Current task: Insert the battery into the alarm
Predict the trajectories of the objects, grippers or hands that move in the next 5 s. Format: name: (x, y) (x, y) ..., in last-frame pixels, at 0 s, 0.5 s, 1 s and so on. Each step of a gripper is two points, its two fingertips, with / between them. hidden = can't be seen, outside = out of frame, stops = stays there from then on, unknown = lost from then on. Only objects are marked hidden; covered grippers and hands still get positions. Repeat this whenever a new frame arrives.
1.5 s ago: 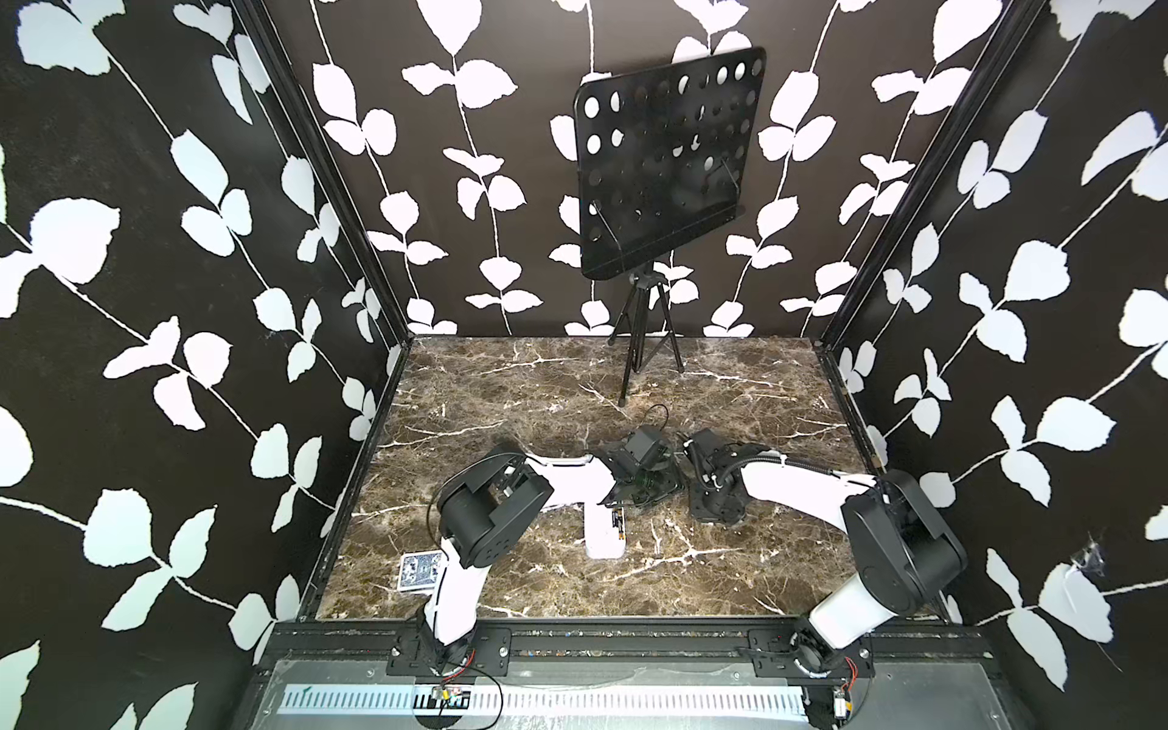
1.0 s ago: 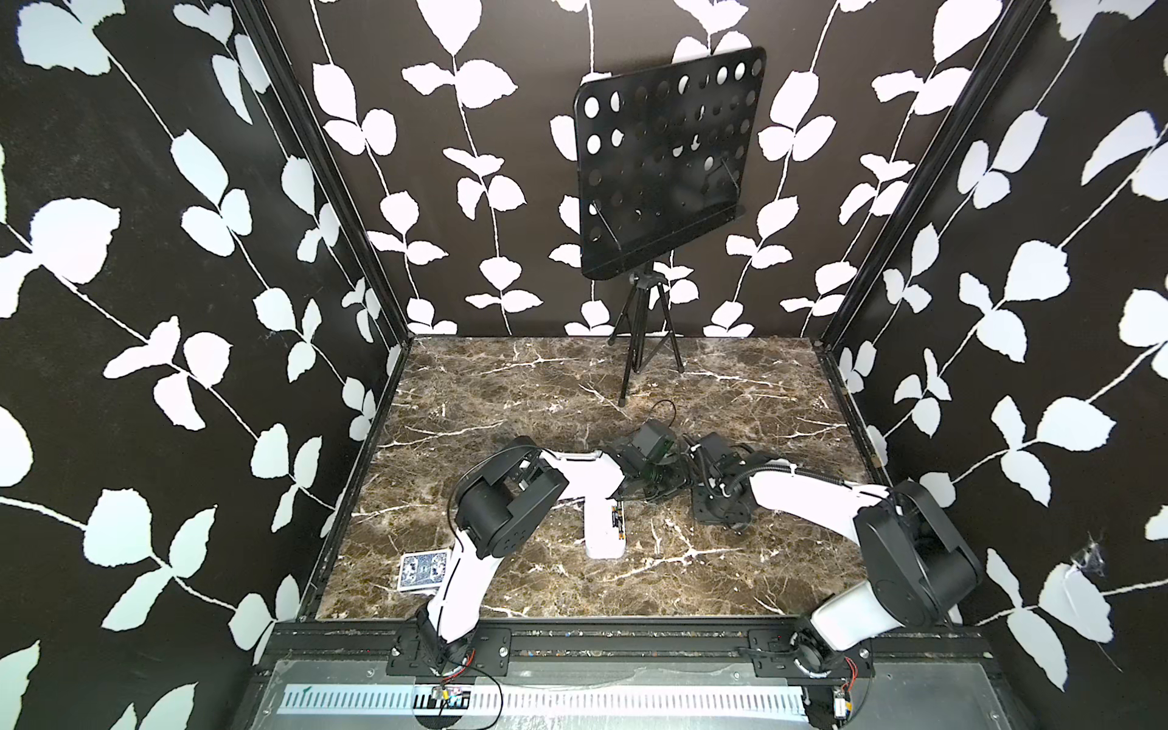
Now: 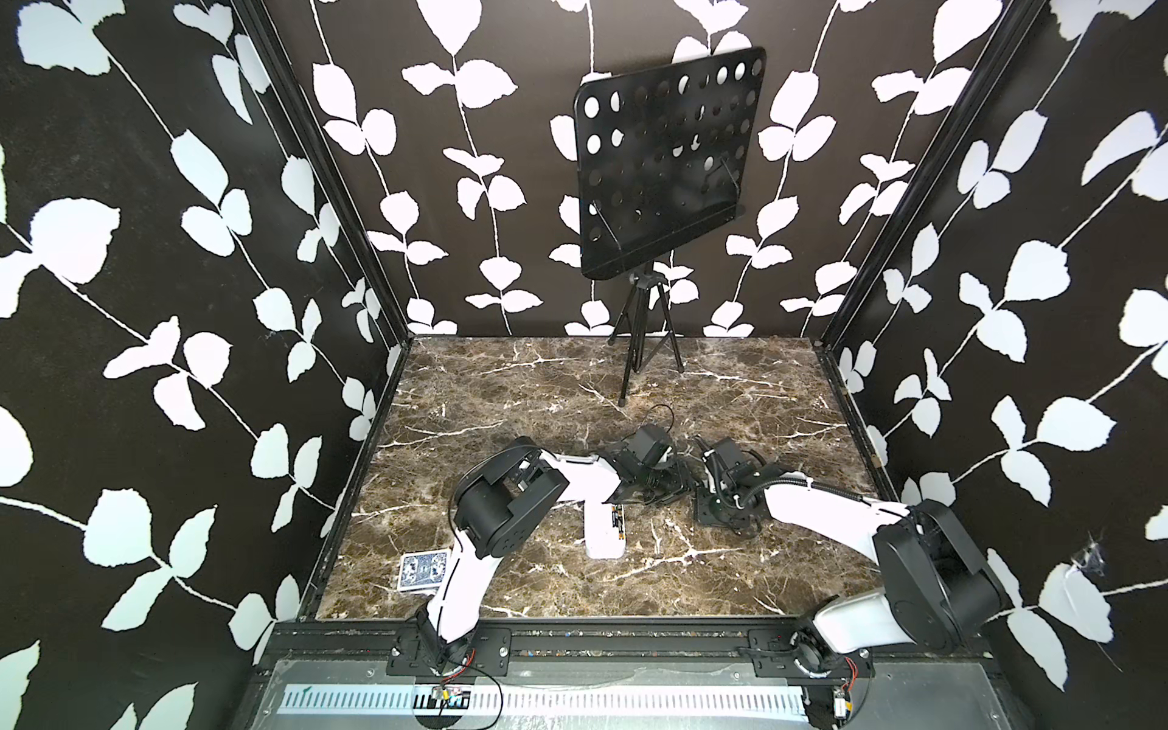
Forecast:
left gripper: (692, 489)/(690, 478) (687, 488)/(686, 478) (683, 487)/(681, 477) (679, 485)/(677, 476) (686, 486)/(684, 476) (683, 487)/(680, 477) (676, 492)/(673, 483) (681, 517)/(679, 507) (686, 542)/(685, 532) (691, 564)/(691, 553) (695, 571)/(695, 560)
right gripper: (697, 518)/(694, 498) (695, 516)/(692, 496) (694, 515)/(691, 495) (692, 513)/(690, 493) (694, 515)/(692, 495) (692, 515)/(690, 495) (685, 514)/(683, 494) (689, 539)/(688, 520) (694, 564)/(692, 545) (697, 586)/(696, 568) (699, 595)/(697, 577)

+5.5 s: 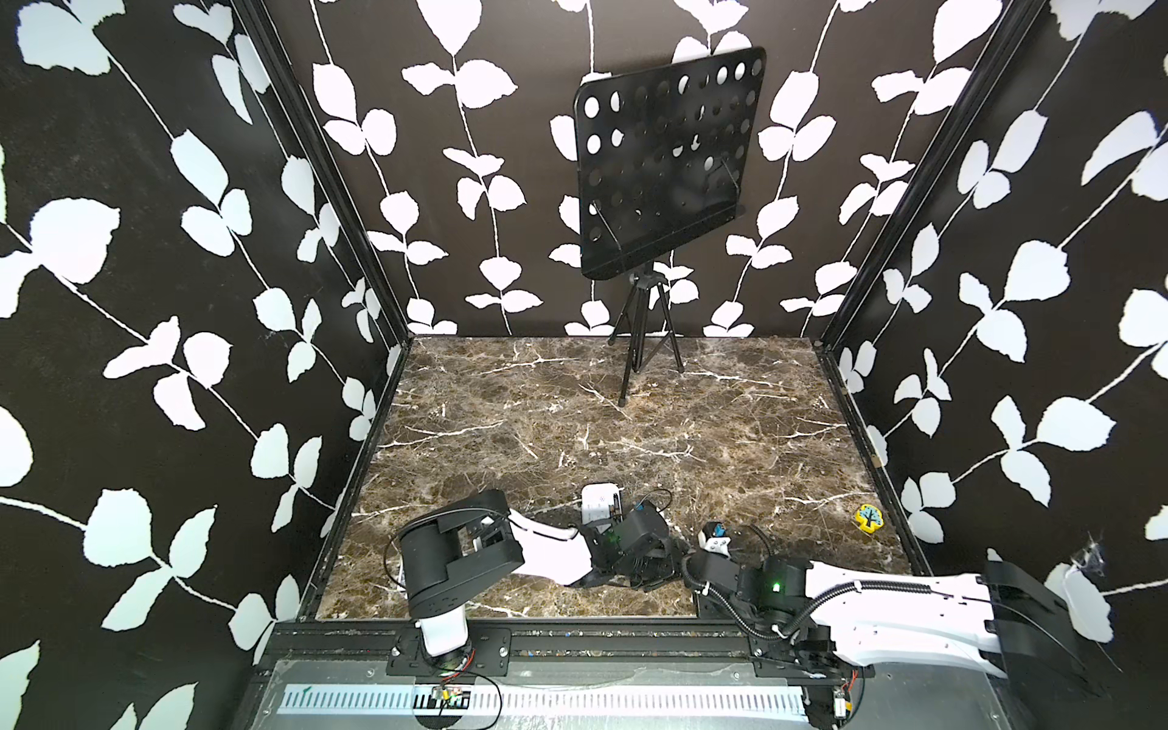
left gripper: (690, 575)/(690, 564) (695, 591)/(692, 583) (701, 607)/(694, 602) (706, 612)/(695, 610) (708, 606)/(695, 606) (711, 607)/(698, 606) (710, 597)/(697, 596) (697, 587)/(684, 584) (677, 574)/(668, 566) (667, 555)/(665, 544) (658, 561)/(658, 550)
right gripper: (697, 599)/(695, 580) (705, 583)/(703, 566) (713, 568)/(711, 551) (716, 556)/(714, 539) (712, 551)/(710, 535) (713, 552)/(711, 536) (713, 556)/(711, 539) (710, 564)/(708, 547) (710, 574)/(707, 557) (704, 585)/(701, 566) (680, 599)/(679, 580)

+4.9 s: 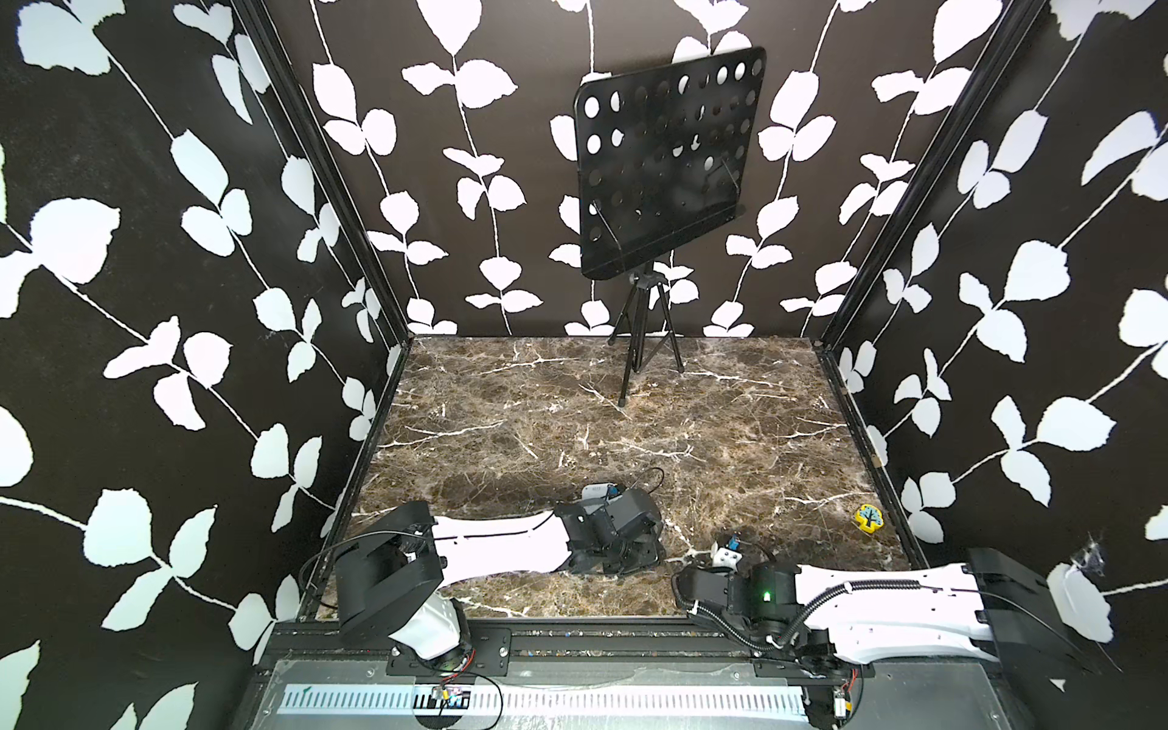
left gripper: (659, 560)/(659, 549) (655, 562)/(655, 551) (654, 562)/(654, 551) (651, 562)/(652, 551) (654, 565)/(656, 554) (664, 571)/(666, 560) (672, 580)/(675, 569) (679, 591)/(683, 580) (686, 584)/(692, 574) (686, 562)/(692, 553) (688, 564)/(694, 557)
right gripper: (681, 597)/(679, 579) (679, 606)/(679, 588) (675, 613)/(675, 595) (669, 616)/(669, 599) (667, 618)/(667, 600) (669, 616)/(669, 598) (672, 616)/(672, 598) (677, 619)/(677, 600) (689, 624)/(688, 606) (697, 626)/(695, 610) (699, 630)/(697, 611)

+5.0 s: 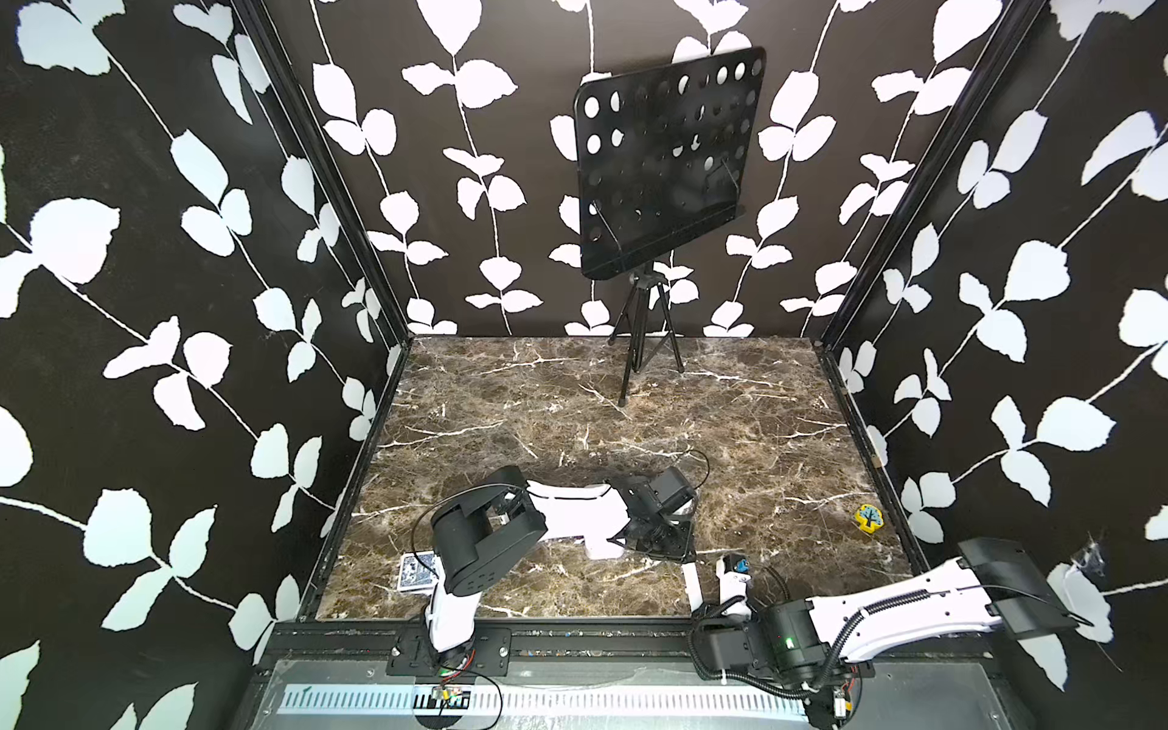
left gripper: (688, 564)/(694, 557) (686, 568)/(692, 560) (680, 572)/(685, 565) (673, 577)/(678, 569) (666, 582)/(672, 573) (663, 565)/(669, 556) (664, 564)/(669, 554) (670, 570)/(675, 560) (677, 579)/(683, 568) (657, 573)/(662, 562) (660, 569)/(666, 558)
right gripper: (699, 630)/(697, 611) (697, 628)/(695, 610) (687, 624)/(686, 606) (676, 620)/(676, 602) (666, 617)/(666, 599) (649, 606)/(649, 588) (645, 604)/(645, 586) (654, 603)/(654, 585) (666, 602)/(666, 584) (642, 597)/(642, 579) (635, 614)/(635, 596)

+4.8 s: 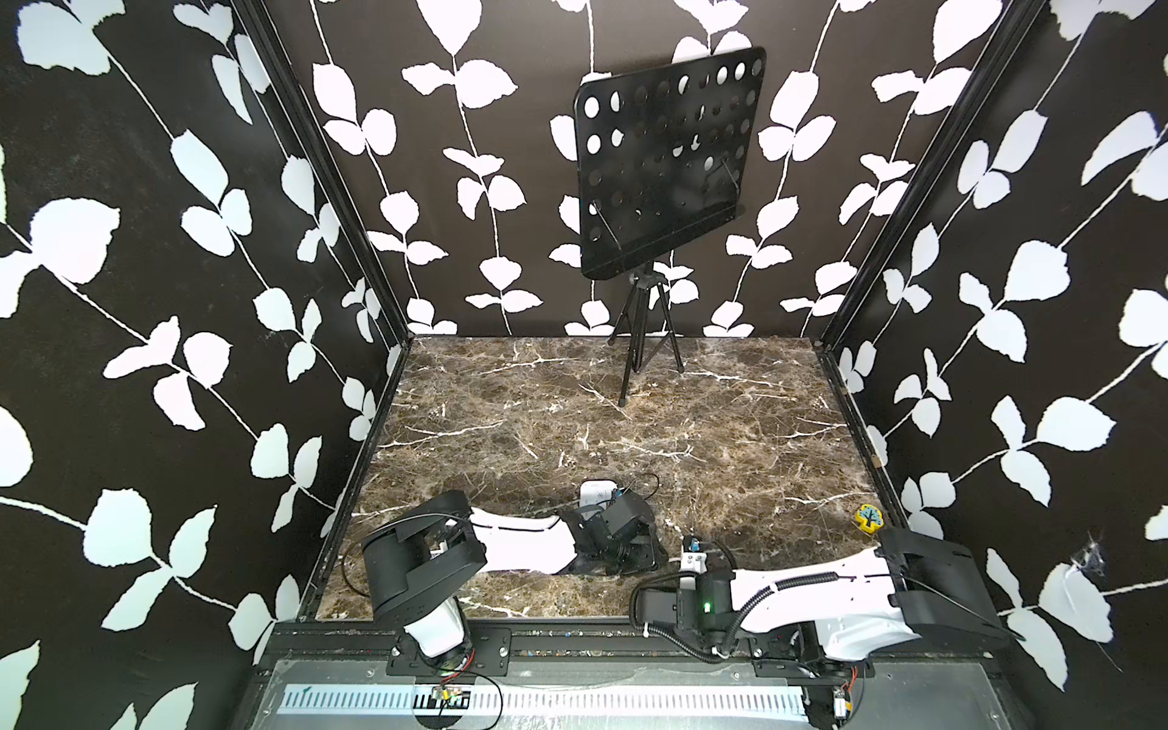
left gripper: (661, 569)/(666, 558) (660, 569)/(665, 558) (659, 569)/(664, 558) (659, 569)/(664, 558) (659, 569)/(664, 558) (667, 576)/(673, 565) (677, 588)/(683, 577) (679, 596)/(686, 586) (681, 599)/(688, 588) (683, 598)/(690, 587) (691, 585)/(695, 574)
right gripper: (637, 610)/(637, 591) (633, 619)/(633, 600) (634, 624)/(634, 606) (640, 622)/(640, 604) (647, 620)/(647, 601) (659, 618)/(659, 600) (672, 617)/(672, 599) (677, 617)/(677, 599) (682, 617)/(682, 599) (686, 617)/(686, 599) (694, 610)/(694, 592)

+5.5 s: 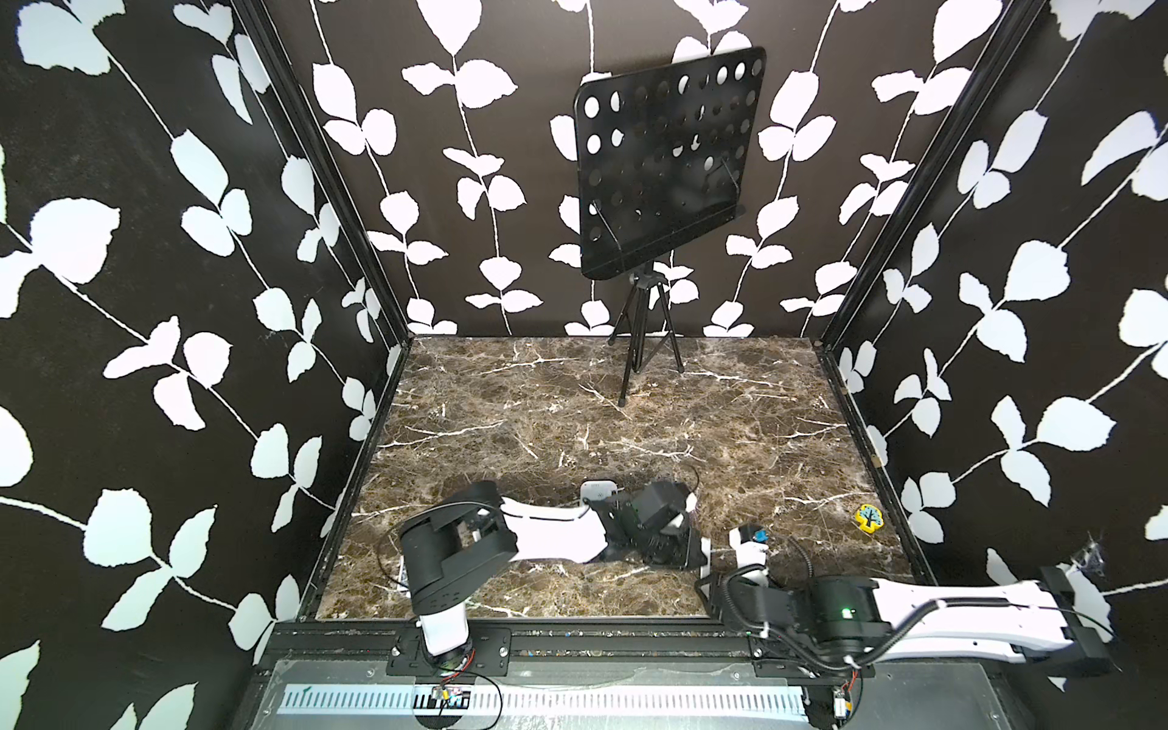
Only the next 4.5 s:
white battery cover: (704, 564) (632, 452) (636, 415) (640, 402) (639, 398) (637, 414) (627, 473) (620, 500) (615, 514) (613, 515)
left gripper: (703, 564)/(703, 553) (632, 452)/(630, 442) (634, 413)/(633, 405) (639, 400)/(637, 393) (638, 396)/(636, 389) (633, 403)/(634, 390) (609, 451)/(610, 435) (581, 505)/(579, 490) (572, 530)/(570, 516) (580, 529)/(579, 516)
right gripper: (706, 597)/(704, 580) (691, 513)/(691, 494) (666, 433)/(659, 414) (657, 407)/(652, 388) (649, 401)/(647, 388) (641, 413)/(641, 404) (630, 476)/(632, 467) (622, 506)/(623, 497) (617, 521)/(617, 511) (615, 522)/(615, 511)

